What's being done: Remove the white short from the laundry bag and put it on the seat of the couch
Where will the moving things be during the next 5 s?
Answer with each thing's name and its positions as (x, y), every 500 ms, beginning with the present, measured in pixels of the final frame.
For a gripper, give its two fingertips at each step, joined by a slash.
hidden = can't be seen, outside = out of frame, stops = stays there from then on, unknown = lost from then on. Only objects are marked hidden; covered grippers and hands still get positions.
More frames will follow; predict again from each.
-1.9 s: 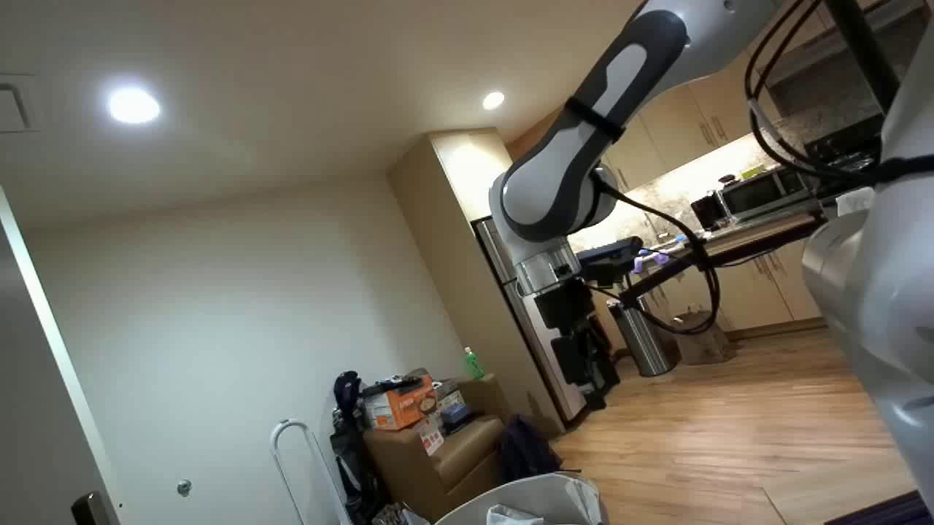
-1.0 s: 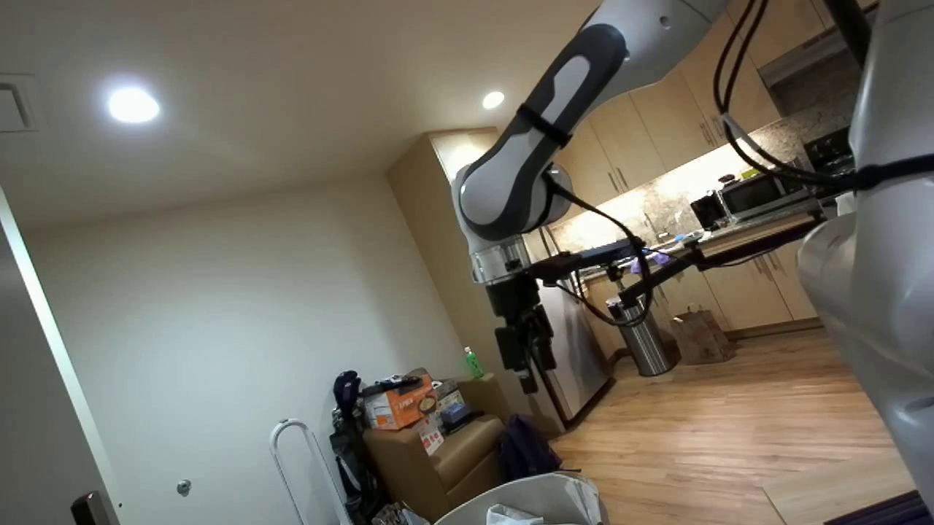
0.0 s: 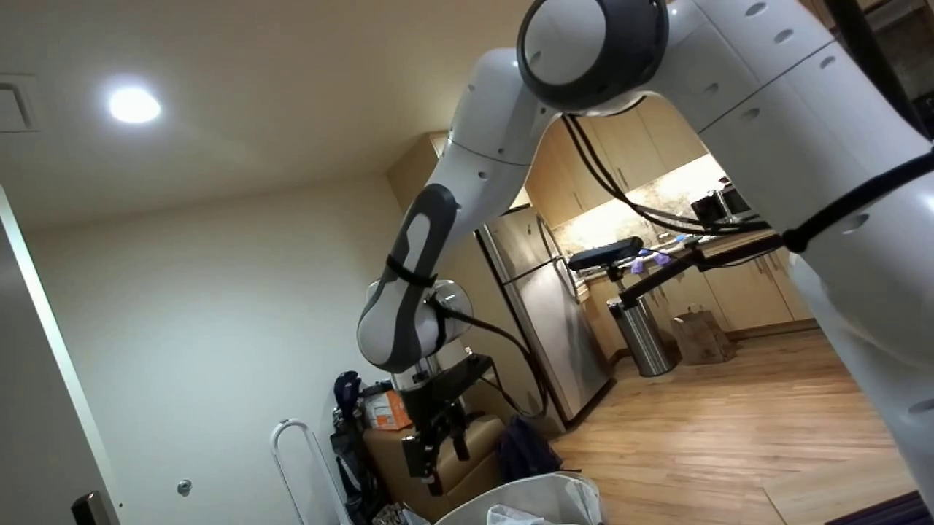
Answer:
gripper: (464, 459)/(439, 492) (449, 494)/outside outside outside outside outside outside outside outside (481, 487)/(479, 490) (485, 485)/(480, 497)

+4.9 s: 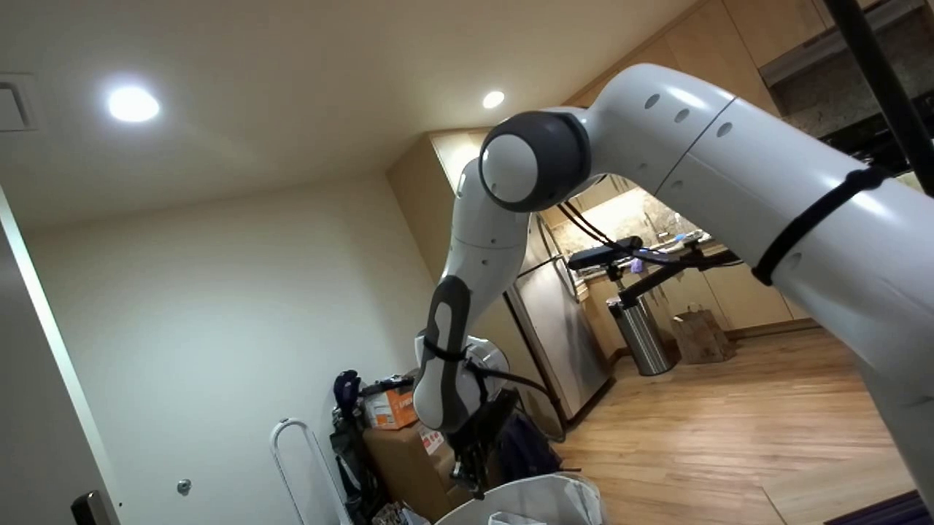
gripper: (485, 487)/(480, 496) (476, 485)/(463, 512) (477, 502)/outside (484, 506)/outside (479, 509)/outside outside outside outside outside outside (488, 483)/(486, 486)

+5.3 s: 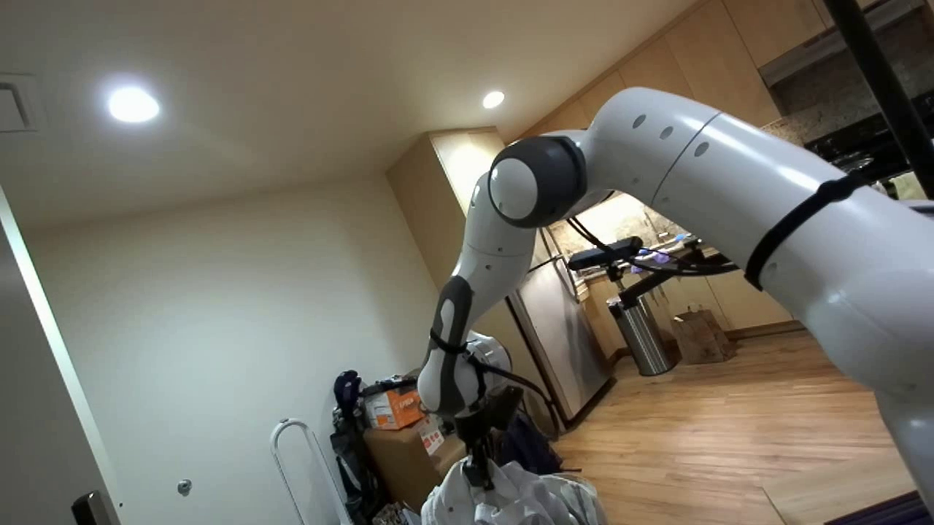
white shorts: (493, 510) (467, 486) (445, 459) (401, 469) (297, 484) (289, 500) hidden hidden hidden hidden hidden
gripper: (491, 486)/(490, 489) (457, 436)/(455, 440) (428, 389)/(427, 392) (394, 404)/(393, 407) (275, 429)/(274, 434) (271, 465)/(270, 470) outside outside outside outside outside

